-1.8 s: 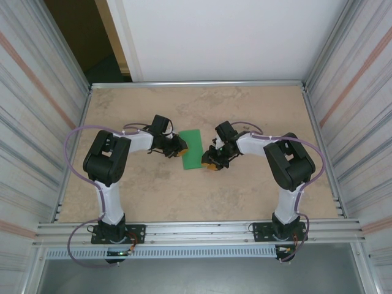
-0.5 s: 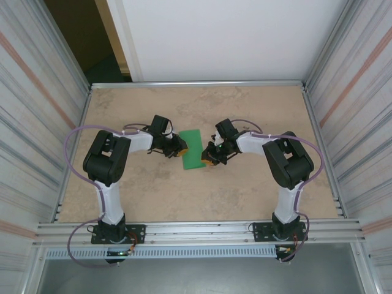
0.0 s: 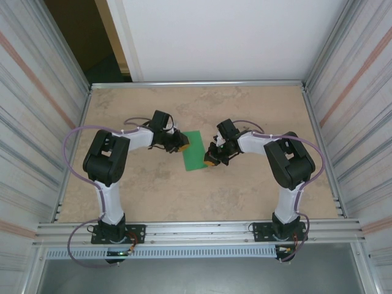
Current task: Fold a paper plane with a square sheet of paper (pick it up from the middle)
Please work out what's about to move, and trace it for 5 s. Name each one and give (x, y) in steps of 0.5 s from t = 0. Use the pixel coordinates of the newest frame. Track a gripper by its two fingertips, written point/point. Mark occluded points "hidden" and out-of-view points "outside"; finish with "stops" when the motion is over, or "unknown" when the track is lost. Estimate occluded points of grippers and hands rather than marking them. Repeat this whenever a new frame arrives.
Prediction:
robot's left gripper: (188, 147)/(190, 145) (187, 148)/(188, 147) (187, 148)/(188, 147) (187, 147)/(187, 147) (187, 147)/(187, 147) (187, 147)/(187, 147) (187, 147)/(187, 147) (187, 147)/(187, 147) (186, 147)/(186, 147) (169, 134)/(170, 133) (183, 146)/(184, 146)
robot's right gripper: (204, 162)/(204, 162) (204, 161)/(204, 161) (193, 153)/(194, 153) (189, 154)/(189, 154) (189, 153)/(190, 154) (189, 153)/(189, 153) (189, 153)/(189, 154) (189, 154)/(190, 154) (189, 154)/(190, 154) (186, 150)/(191, 153) (190, 153)/(191, 153)

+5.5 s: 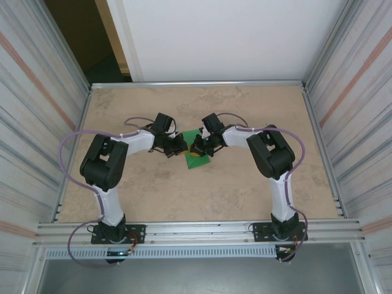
robot's left gripper: (188, 151)/(188, 150) (187, 151)/(187, 151) (186, 152)/(186, 152) (188, 149)/(188, 149) (189, 147)/(189, 147) (192, 154)/(192, 154) (196, 159)/(196, 159) (194, 161)/(194, 161) stops

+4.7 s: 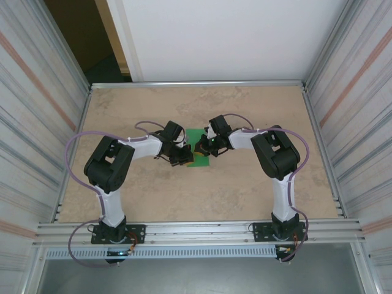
robot's right gripper: (195, 152)/(195, 152) (195, 152)/(195, 152) (195, 152)/(195, 152) (195, 152)/(195, 152) (195, 152)/(195, 152) (196, 151)/(196, 152) (195, 156)/(195, 156) (193, 157)/(193, 157) (193, 157)/(193, 158) (193, 157)/(194, 157) (212, 144)/(212, 144)

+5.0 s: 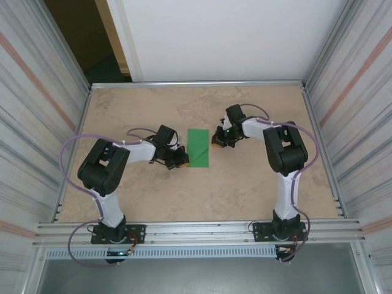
green folded paper: (198, 148) (198, 148) (198, 148) (198, 147) (198, 147) (198, 147) (198, 147) (198, 147) (198, 147) (196, 146) (197, 132)
robot's left gripper: (189, 164)/(189, 164) (189, 163)/(190, 163) (189, 163)/(190, 163) (190, 163)/(190, 163) (194, 150)/(195, 150) (190, 151)/(191, 150) (190, 151)/(191, 151) (190, 151)/(190, 151) (190, 151)/(190, 151) (181, 147)/(184, 145) (171, 141)/(177, 131)
robot's right gripper: (212, 144)/(212, 144) (201, 146)/(201, 146) (193, 156)/(193, 156) (216, 140)/(216, 140) (207, 142)/(213, 145) (205, 148)/(210, 151) (206, 145)/(210, 148) (201, 147)/(204, 149) (198, 146)/(201, 149) (198, 147)/(199, 148) (200, 127)/(200, 127)

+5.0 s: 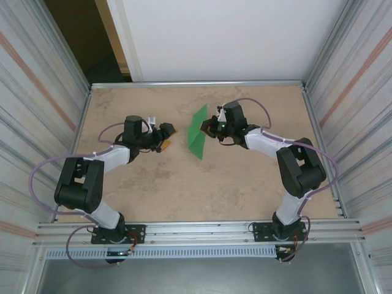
green folded paper: (197, 132) (197, 125) (197, 118) (197, 111) (190, 119) (184, 121) (185, 133) (189, 140) (189, 141) (189, 141) (197, 148)
robot's left gripper: (171, 141)/(177, 131) (185, 125)/(190, 117) (190, 120)/(193, 115) (191, 118)/(192, 116) (187, 124)/(187, 124) (179, 126)/(179, 126) (184, 137)/(185, 138) (198, 149)/(202, 152) (177, 137)/(187, 136) (146, 147)/(161, 137) (150, 145)/(164, 135)
robot's right gripper: (200, 127)/(200, 128) (199, 111)/(200, 111) (199, 110)/(199, 111) (199, 109)/(200, 112) (216, 110)/(221, 117) (232, 113)/(243, 120) (242, 119)/(253, 126) (246, 120)/(257, 128) (221, 129)/(228, 133) (178, 146)/(183, 147) (186, 157)/(190, 157)

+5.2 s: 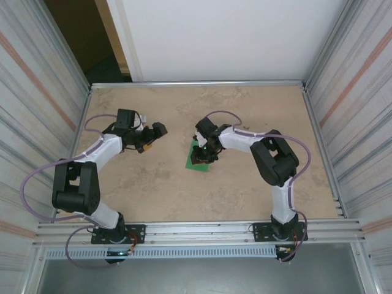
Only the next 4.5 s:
robot's left gripper: (153, 144)/(166, 133) (171, 150)/(183, 141) (184, 158)/(191, 153) (185, 160)/(190, 157) (186, 159)/(192, 156) (189, 161)/(194, 158) (191, 157)/(195, 155) (192, 154)/(194, 152) (193, 151)/(193, 151) (188, 146)/(189, 145)
robot's right gripper: (193, 163)/(198, 163) (202, 147)/(205, 149) (202, 155)/(204, 156) (203, 156)/(205, 157) (203, 156)/(205, 157) (203, 157)/(204, 157) (203, 157)/(204, 157) (202, 156)/(204, 157) (204, 151)/(210, 152) (189, 158)/(198, 150)

